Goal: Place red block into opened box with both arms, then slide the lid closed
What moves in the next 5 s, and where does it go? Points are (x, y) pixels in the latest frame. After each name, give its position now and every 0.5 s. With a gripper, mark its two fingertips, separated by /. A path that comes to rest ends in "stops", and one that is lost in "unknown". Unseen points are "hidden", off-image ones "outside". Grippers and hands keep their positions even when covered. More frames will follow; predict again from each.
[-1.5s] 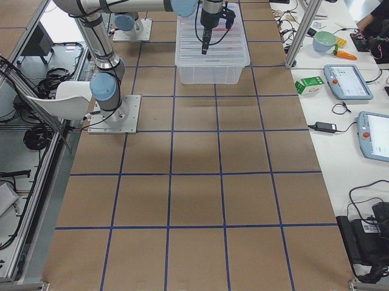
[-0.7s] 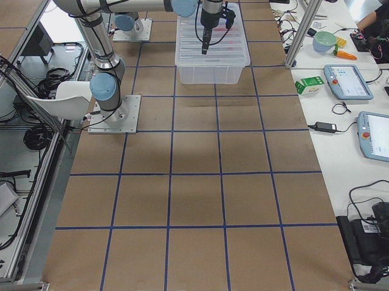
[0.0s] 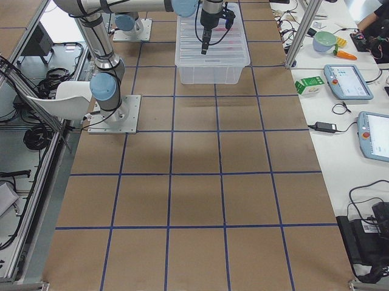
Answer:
clear plastic box lid: (211, 35) (211, 35) (211, 35) (211, 35) (211, 35) (211, 35) (211, 35) (211, 35) (212, 38) (212, 41) (212, 44)
robot's right gripper: (206, 42)/(204, 54) (205, 42)/(203, 54) (212, 43)/(210, 56) (215, 49)/(214, 61) (221, 56)/(220, 68) (221, 59)/(220, 72) (221, 62)/(220, 74) (221, 64)/(220, 76) (222, 65)/(222, 77) (223, 69)/(224, 82) (224, 76)/(226, 88)

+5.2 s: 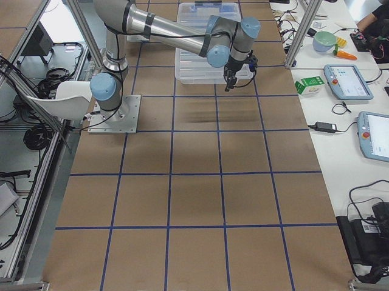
clear plastic box lid: (212, 45) (213, 51) (213, 54) stops
robot's left gripper: outside outside outside outside (212, 3)/(212, 7) (210, 9)/(210, 13) (209, 13)/(209, 15) (212, 4)/(212, 6) outside outside (216, 3)/(216, 5)
robot's right gripper: (225, 78)/(226, 91) (226, 85)/(228, 98) (226, 89)/(229, 103) (226, 91)/(229, 104) (226, 91)/(229, 104) (227, 83)/(230, 96) (220, 66)/(223, 80) (212, 60)/(214, 73) (206, 53)/(207, 66) (201, 49)/(202, 61) (200, 45)/(201, 57)

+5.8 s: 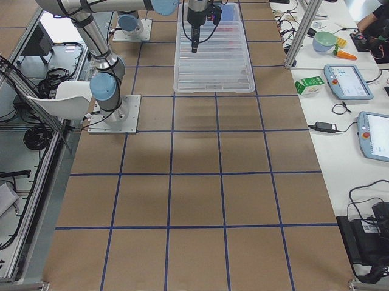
robot's left gripper: (210, 18)/(210, 21) (207, 22)/(207, 24) (207, 23)/(207, 26) (209, 18)/(209, 22) outside/(214, 2) outside outside outside outside outside outside
robot's right gripper: (195, 39)/(195, 52) (193, 41)/(193, 53) (193, 41)/(192, 53) (194, 43)/(193, 56) (195, 49)/(194, 60) (203, 60)/(201, 73) (214, 80)/(216, 93) (218, 93)/(221, 107) (214, 97)/(217, 111) stops

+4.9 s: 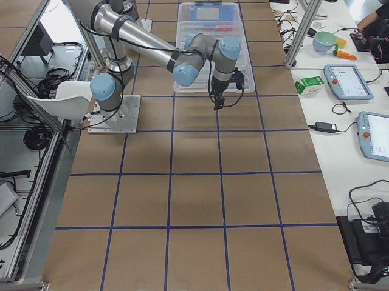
clear plastic box lid: (213, 56) (213, 51) (212, 46) (212, 41) (212, 37) stops
robot's right gripper: (213, 95)/(216, 110) (213, 93)/(215, 107) (213, 85)/(215, 98) (213, 76)/(213, 89) (214, 71)/(213, 83) (214, 70)/(213, 81) (216, 68)/(215, 80) (216, 56)/(215, 68) (203, 42)/(202, 55) (199, 43)/(197, 55) (199, 44)/(197, 56)

